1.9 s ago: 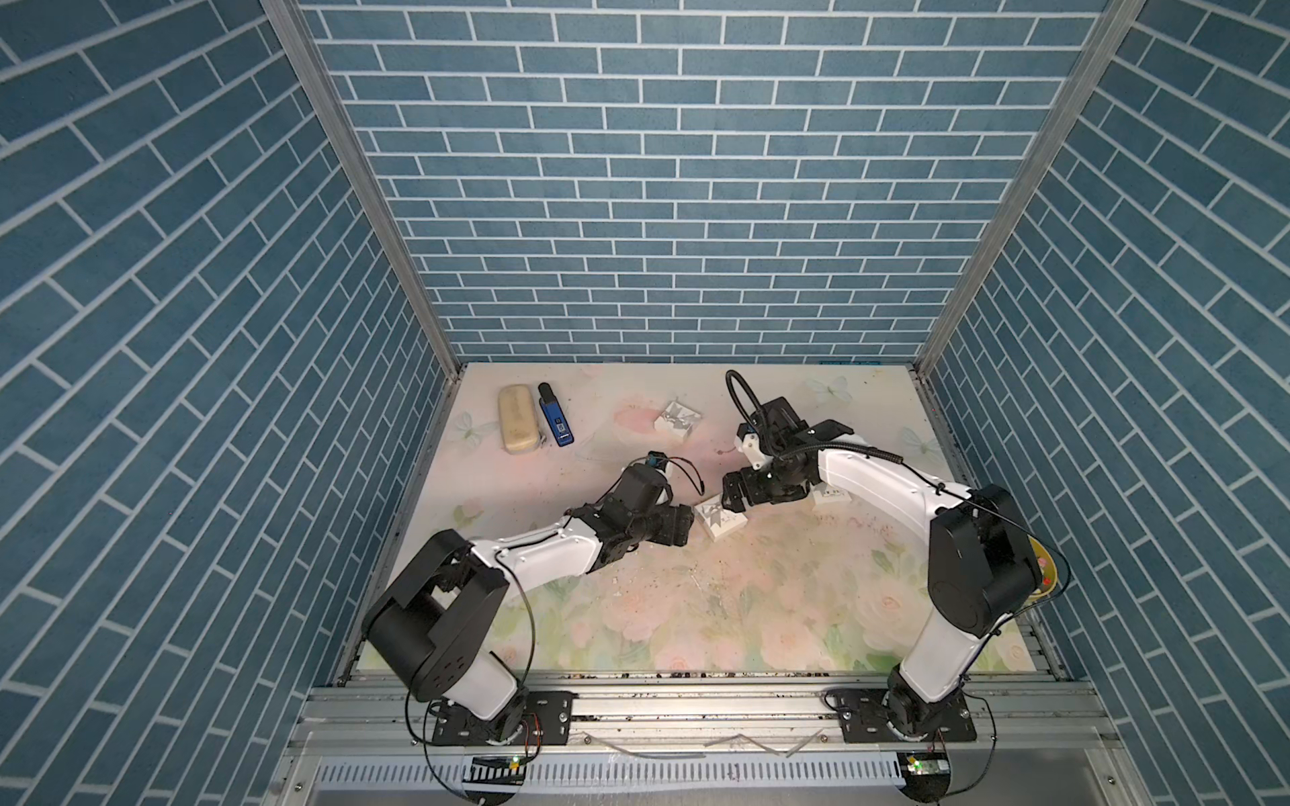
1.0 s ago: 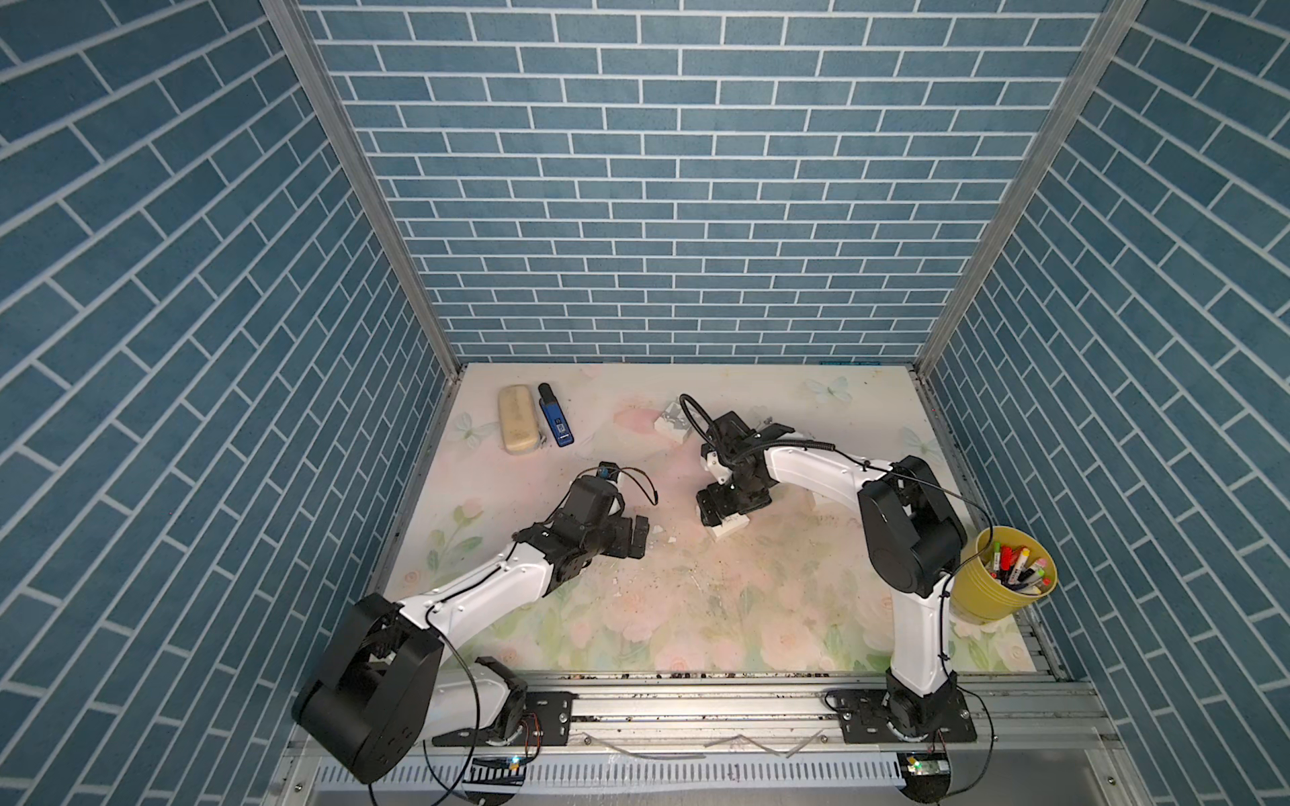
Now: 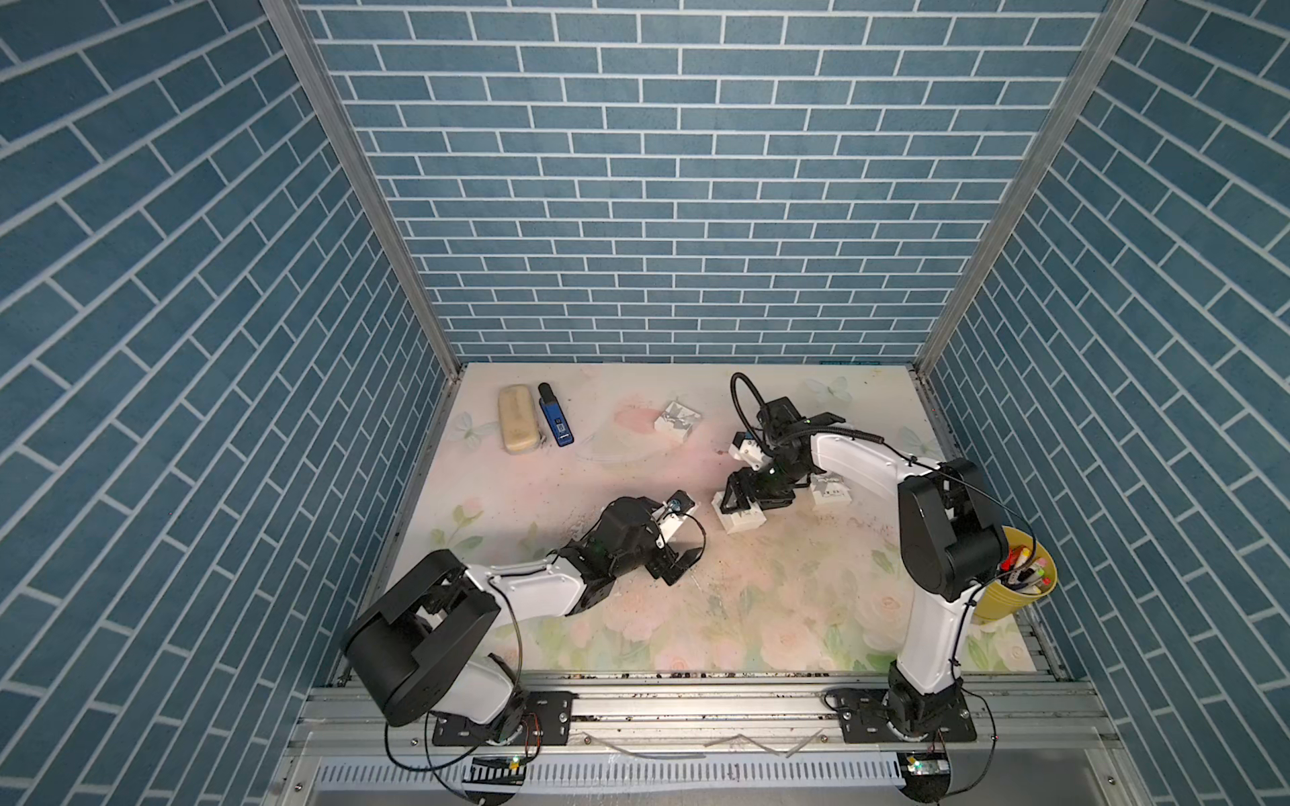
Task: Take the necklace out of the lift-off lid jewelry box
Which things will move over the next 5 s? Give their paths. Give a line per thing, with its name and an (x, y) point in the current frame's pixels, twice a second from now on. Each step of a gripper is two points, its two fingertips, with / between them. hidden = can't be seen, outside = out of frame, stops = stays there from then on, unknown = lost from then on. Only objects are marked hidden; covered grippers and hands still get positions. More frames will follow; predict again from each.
white box lid with silver bow: (738, 508) (740, 506) (744, 509) (748, 514) (754, 515) (771, 519) (787, 523) stops
robot's left gripper: (669, 511)/(700, 550) (696, 502)/(724, 543) (711, 501)/(736, 541) (720, 505)/(740, 538) (722, 508)/(740, 537) (714, 514)/(732, 542) (710, 514)/(729, 542) (714, 503)/(733, 532) (715, 500)/(735, 528) (706, 503)/(733, 541) (671, 519)/(706, 554)
robot's right gripper: (723, 511)/(749, 510) (722, 502)/(745, 504) (723, 507)/(746, 510) (726, 512)/(749, 515) (729, 511)/(753, 516) (749, 504)/(774, 510) (775, 513)/(811, 514) (765, 490)/(789, 492) (744, 506)/(753, 508) (743, 510)/(744, 510) (743, 528)/(744, 528)

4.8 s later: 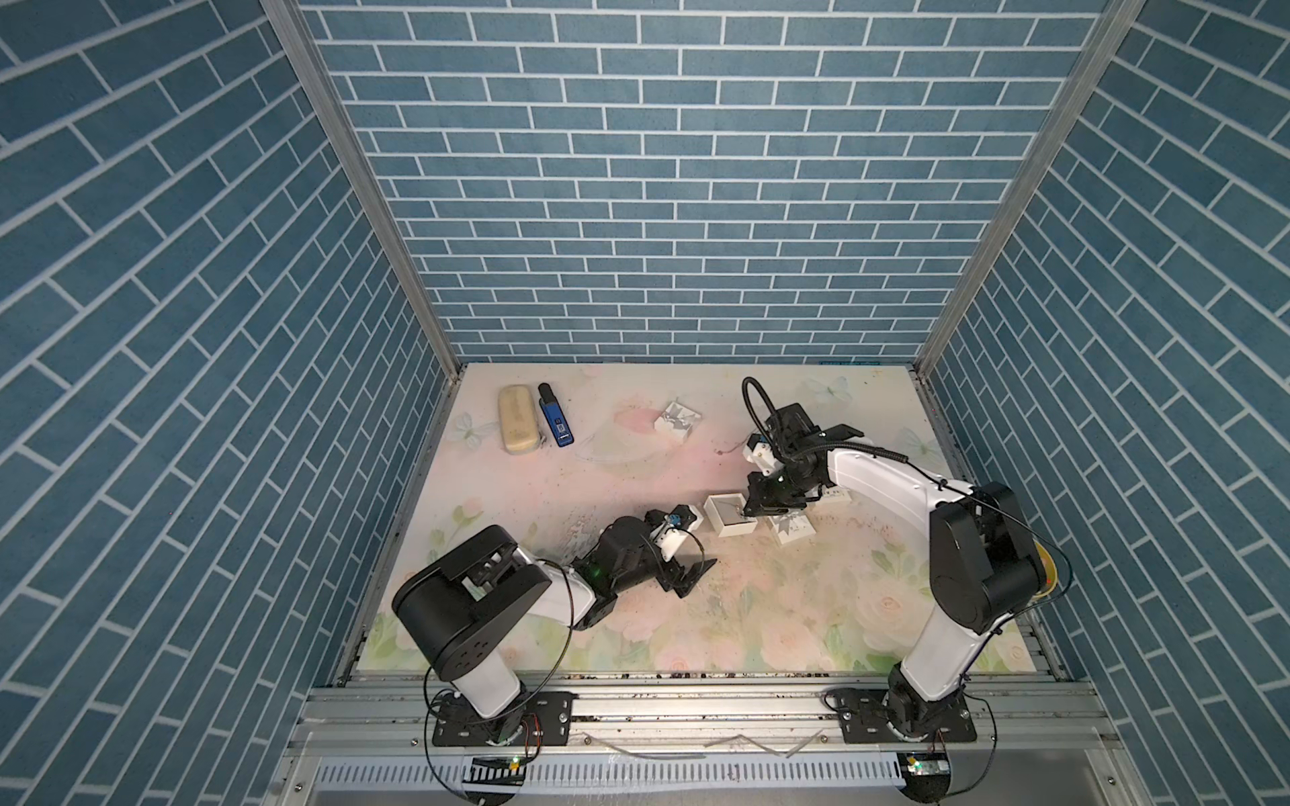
white square jewelry box base: (728, 514) (727, 522) (726, 530) stops
gray square foam insert: (730, 512) (728, 520) (727, 528) (726, 536) stops
robot's left gripper: (685, 521)/(715, 561) (663, 514)/(701, 540) (661, 526)/(693, 544) (666, 537)/(694, 549) (665, 542)/(690, 553) (667, 542)/(689, 551) (676, 541)/(697, 549) (685, 534)/(707, 542) (697, 537)/(715, 540) (693, 523)/(713, 526) (704, 529)/(712, 530)
robot's right gripper: (746, 513)/(746, 513) (738, 535)/(754, 532) (734, 530)/(754, 525) (717, 541)/(739, 534) (714, 546)/(734, 537) (717, 547)/(719, 546) (717, 541)/(719, 540) (724, 548)/(726, 547) (728, 548)/(730, 547) (730, 537)/(732, 537) (732, 534)/(734, 534)

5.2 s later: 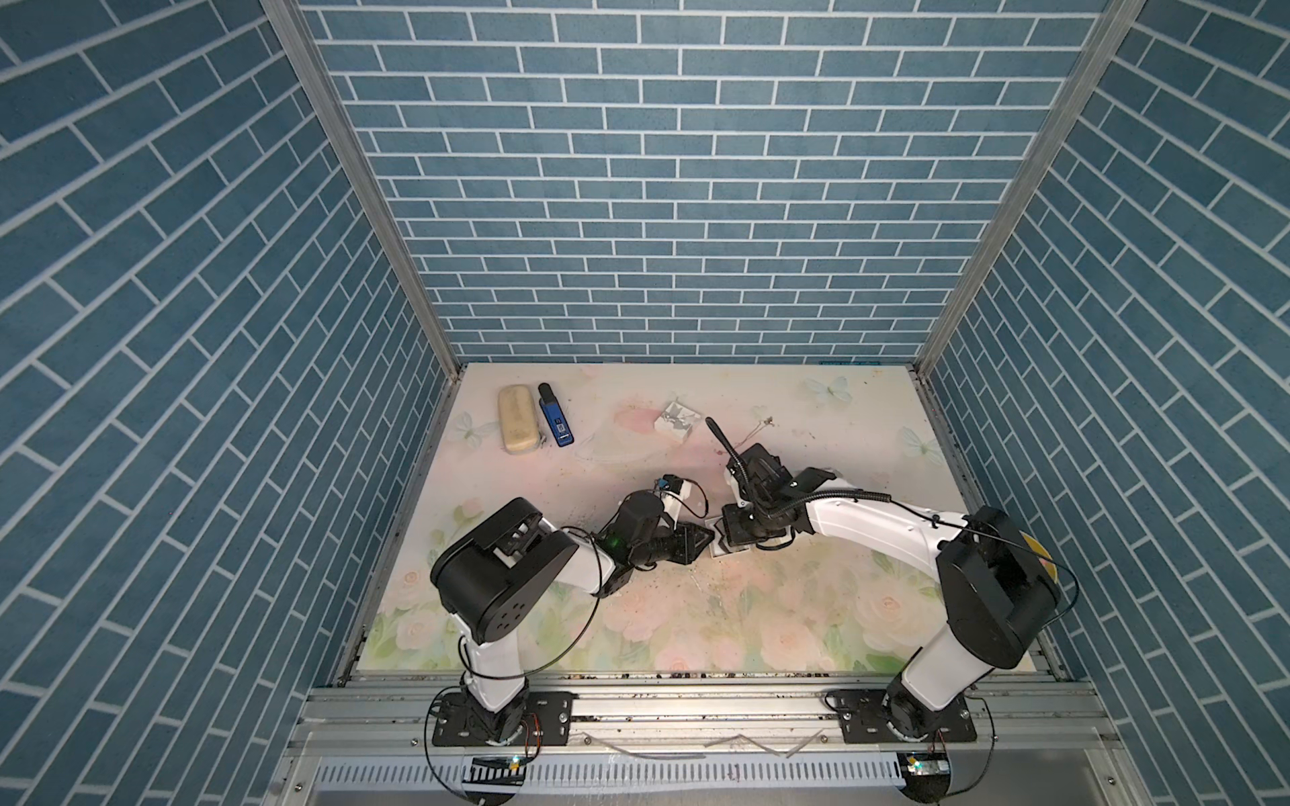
gray square foam insert: (730, 538) (720, 528) (723, 524) (726, 520) (728, 518) (728, 518) (725, 515) (719, 496) (727, 465) (726, 442) (724, 436)
thin chain necklace: hidden hidden hidden hidden hidden hidden hidden hidden (729, 465) (728, 442) (726, 436)
robot's left gripper: (705, 534)/(714, 536) (702, 528)/(707, 529) (686, 521)/(708, 526) (714, 493)/(738, 505) (727, 495)/(748, 505) (740, 499)/(744, 501) (731, 502)/(731, 502) (717, 500)/(718, 501) (716, 473)/(716, 474) (711, 449)/(711, 449) (711, 445)/(711, 445)
robot's right gripper: (730, 533)/(731, 533) (713, 522)/(714, 522) (734, 504)/(736, 504) (752, 492)/(754, 492) (750, 493)/(752, 493) (748, 493)/(750, 493) (741, 493)/(750, 492) (747, 486)/(764, 485) (769, 486)/(784, 483) (751, 476)/(768, 468) (731, 464)/(746, 454)

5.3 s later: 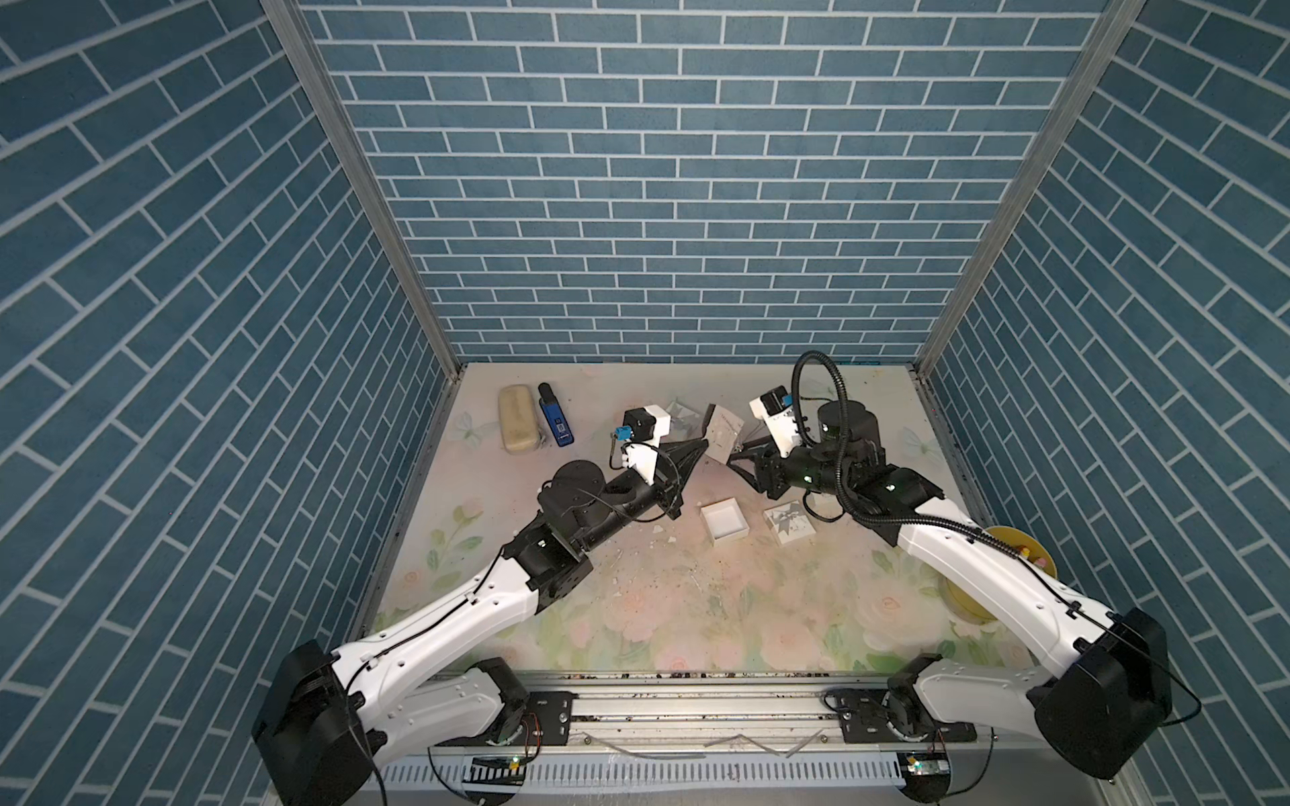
gray square foam insert: (722, 433) (719, 433) (716, 436) (715, 451) (716, 467) (697, 480) (668, 484) (660, 492) (674, 495) (695, 489) (709, 482)
thin chain necklace: (724, 435) (722, 436) (723, 440) (730, 444) (739, 440) (751, 437) (724, 451) (695, 461) (716, 466) (749, 462) (756, 455)
robot's left gripper: (707, 442)/(707, 442) (705, 443)/(705, 443) (700, 445)/(701, 445) (701, 456)/(702, 456) (701, 477)/(702, 478) (690, 494)/(691, 494) (662, 499)/(663, 499) (651, 508)/(651, 508) (670, 517)/(670, 518) (693, 504)/(693, 505) (706, 495)/(706, 496)
robot's right gripper: (726, 459)/(738, 449) (725, 450)/(728, 446) (733, 452)/(734, 451) (751, 441)/(752, 440) (753, 424)/(754, 424) (762, 401)/(763, 401) (724, 430)/(726, 430) (689, 452)/(691, 452) (739, 472)/(741, 472) (784, 447)/(786, 447) (791, 435)/(806, 435)

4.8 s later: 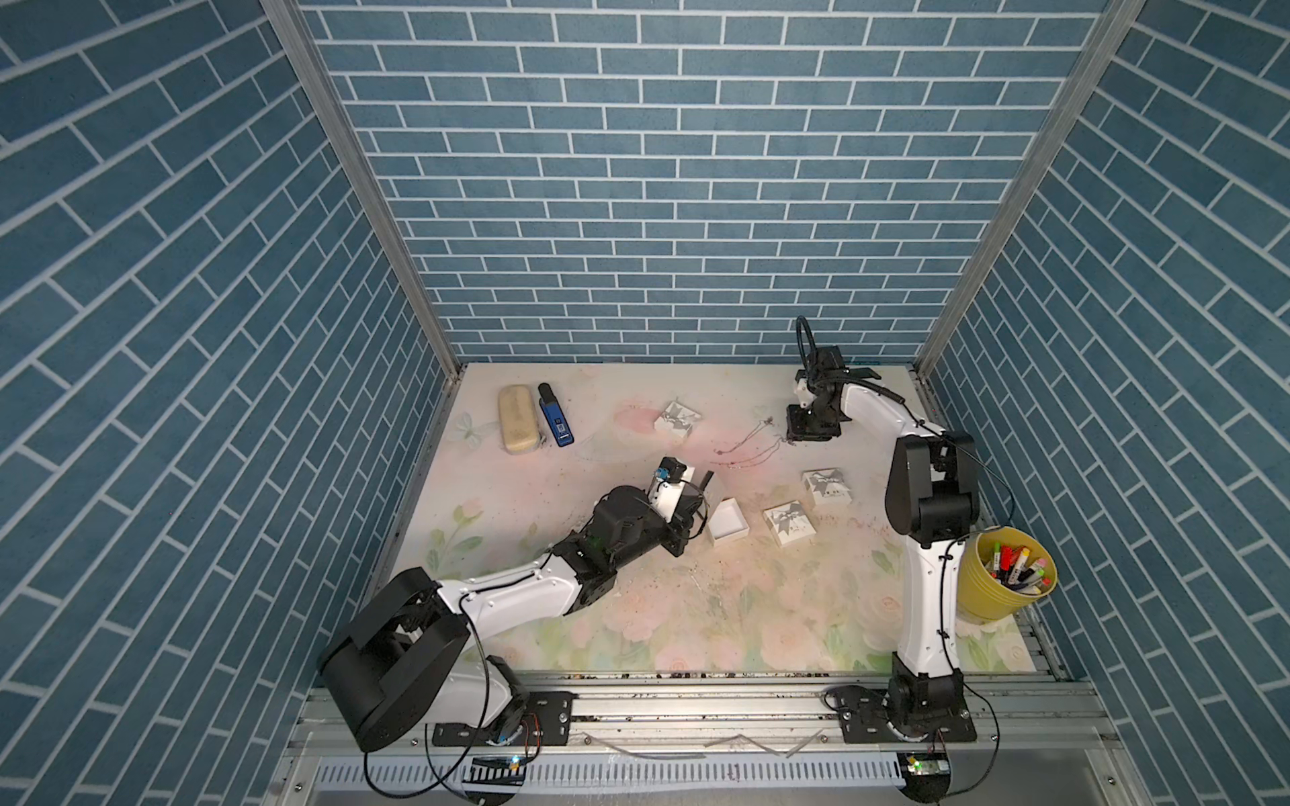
gray square foam insert: (706, 486) (709, 469) (709, 447) (718, 435) (720, 439) (725, 440) (742, 456) (763, 501) (748, 512) (738, 510) (730, 514)
robot's left gripper: (701, 500)/(702, 501) (704, 475)/(705, 476) (696, 454)/(696, 454) (700, 442)/(700, 442) (713, 446)/(714, 446) (706, 441)/(707, 441) (686, 458)/(703, 462) (667, 514)/(688, 518) (685, 530)/(700, 531) (695, 524)/(708, 524) (699, 526)/(707, 525)
robot's right gripper: (789, 437)/(803, 437) (782, 439)/(800, 441) (739, 453)/(757, 457) (731, 441)/(745, 448) (725, 416)/(732, 426) (725, 411)/(726, 413) (757, 419)/(757, 420) (758, 482)/(758, 482) (739, 492)/(740, 492) (730, 485)/(730, 485) (719, 490)/(720, 490)

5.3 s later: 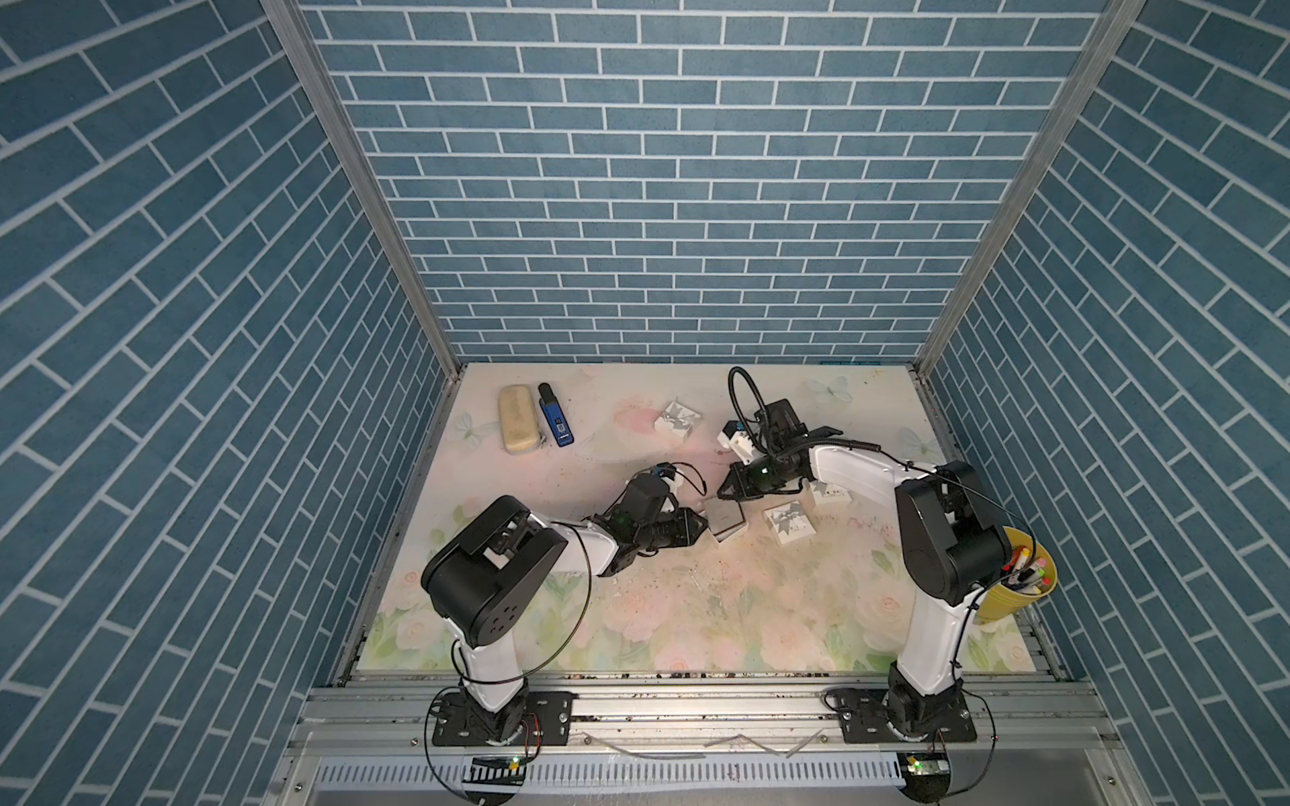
gray square foam insert: (726, 518) (726, 517) (737, 502) (743, 484) (737, 474) (733, 466) (730, 470) (732, 502) (733, 523) (735, 519) (740, 512)
robot's left gripper: (699, 524)/(707, 524) (697, 518)/(708, 517) (695, 492)/(718, 497) (709, 475)/(729, 484) (728, 475)/(729, 476) (724, 472)/(724, 472) (719, 472)/(721, 473) (675, 498)/(692, 498) (681, 532)/(694, 531) (690, 539)/(699, 538) (700, 528)/(706, 527)
robot's right gripper: (719, 495)/(719, 495) (724, 500)/(724, 500) (731, 479)/(732, 479) (728, 467)/(728, 467) (731, 461)/(731, 461) (736, 474)/(749, 468) (738, 475)/(739, 475) (743, 504)/(743, 505) (741, 523)/(741, 523) (740, 522)/(740, 522) (748, 515)/(749, 515)

